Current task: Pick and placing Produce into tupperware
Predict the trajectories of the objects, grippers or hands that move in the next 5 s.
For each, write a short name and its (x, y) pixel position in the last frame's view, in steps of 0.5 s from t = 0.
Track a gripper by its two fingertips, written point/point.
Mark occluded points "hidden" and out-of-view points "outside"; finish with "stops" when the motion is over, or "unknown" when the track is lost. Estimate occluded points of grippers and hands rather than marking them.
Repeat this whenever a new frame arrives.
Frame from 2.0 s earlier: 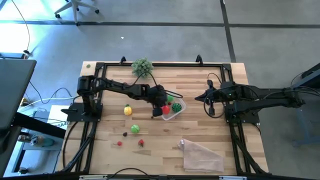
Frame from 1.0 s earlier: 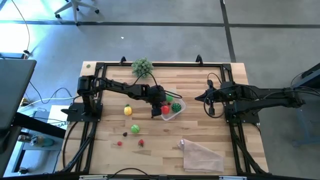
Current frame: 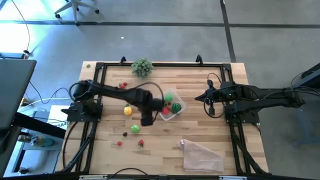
robot's left gripper: (149, 109)/(149, 113) (140, 110)/(140, 115) (144, 116)/(144, 120) (150, 115)/(150, 119) (150, 115)/(150, 119) (151, 115)/(151, 119) (153, 115)/(153, 121) (153, 114)/(153, 120) (152, 116)/(152, 120) stops

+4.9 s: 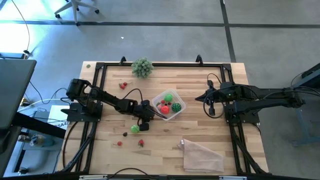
robot's left gripper: (153, 118)/(153, 120) (154, 119)/(154, 121) (161, 118)/(161, 120) (169, 103)/(169, 105) (163, 102)/(163, 103) (161, 102)/(161, 104) (161, 102)/(161, 104) (161, 102)/(162, 104) (162, 102)/(163, 106) (158, 100)/(159, 105) (142, 90)/(144, 95)

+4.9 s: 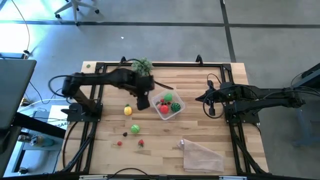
robot's left gripper: (144, 93)/(146, 98) (126, 81)/(130, 83) (117, 84)/(122, 84) (118, 85)/(123, 85) (119, 87)/(124, 87) stops

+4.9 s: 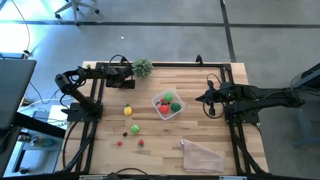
robot's left gripper: (120, 87)/(126, 87) (120, 87)/(126, 88) (121, 87)/(125, 88) (121, 88)/(125, 89) (123, 90)/(128, 91) (123, 88)/(128, 90) (124, 87)/(128, 90) stops

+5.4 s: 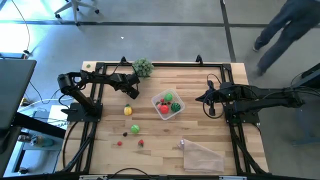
robot's left gripper: (126, 88)/(130, 91) (127, 88)/(130, 91) (128, 88)/(131, 90) (134, 91)/(137, 93) (152, 92)/(153, 95) (162, 93)/(163, 96) (163, 100)/(164, 103) (164, 99)/(165, 103) (164, 100)/(165, 104) (165, 98)/(166, 104) (157, 99)/(159, 106)

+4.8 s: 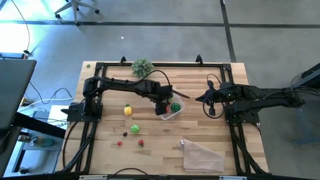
robot's left gripper: (161, 98)/(163, 105) (144, 92)/(147, 99) (127, 87)/(131, 92) (121, 80)/(125, 84) (123, 83)/(126, 87) (123, 81)/(126, 86) (124, 82)/(128, 86) stops

